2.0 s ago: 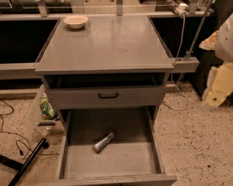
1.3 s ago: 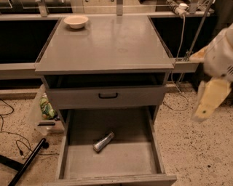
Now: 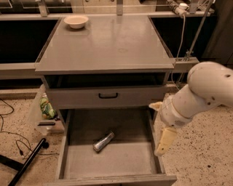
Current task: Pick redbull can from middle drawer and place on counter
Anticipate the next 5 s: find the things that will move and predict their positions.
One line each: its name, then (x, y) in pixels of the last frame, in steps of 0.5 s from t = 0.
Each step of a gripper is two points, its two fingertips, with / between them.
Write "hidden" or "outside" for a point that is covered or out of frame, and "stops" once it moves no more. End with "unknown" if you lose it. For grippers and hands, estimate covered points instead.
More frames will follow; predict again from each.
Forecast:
gripper with yellow fingers: (149, 106)/(158, 154) (134, 116)/(141, 160) (126, 117)/(133, 161) (119, 119)/(128, 163) (107, 126)/(118, 166) (102, 129)/(114, 167) (96, 127)/(110, 163) (98, 124)/(110, 159) (100, 124)/(111, 158) (96, 124)/(107, 156) (93, 124)/(105, 154)

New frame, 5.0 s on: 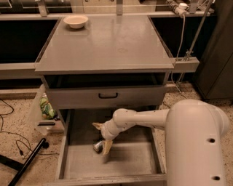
slim silver Red Bull can: (104, 142) (104, 142) (104, 142) (104, 142) (104, 140) (106, 139) (106, 137) (102, 119) (99, 98) (97, 90) (101, 77)
gripper with yellow fingers: (93, 124)/(105, 154) (92, 128)/(103, 154) (96, 136)/(101, 151) (97, 138)/(101, 149) (96, 137)/(100, 149) (98, 134)/(102, 147) (99, 132)/(104, 145) (95, 113)/(99, 127) (90, 92)/(95, 106) (89, 83)/(94, 99) (92, 70)/(97, 86)

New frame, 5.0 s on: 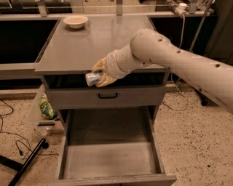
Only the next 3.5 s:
slim silver Red Bull can: (101, 77) (107, 53) (110, 38) (105, 45) (104, 50) (103, 52) stops
gripper with yellow fingers: (92, 70)/(97, 86) (98, 46)/(103, 62) (100, 31)/(105, 46) (96, 39)/(101, 53) (94, 44)/(99, 57) (94, 45)/(98, 59) (94, 43)/(98, 58) (94, 43)/(98, 59)

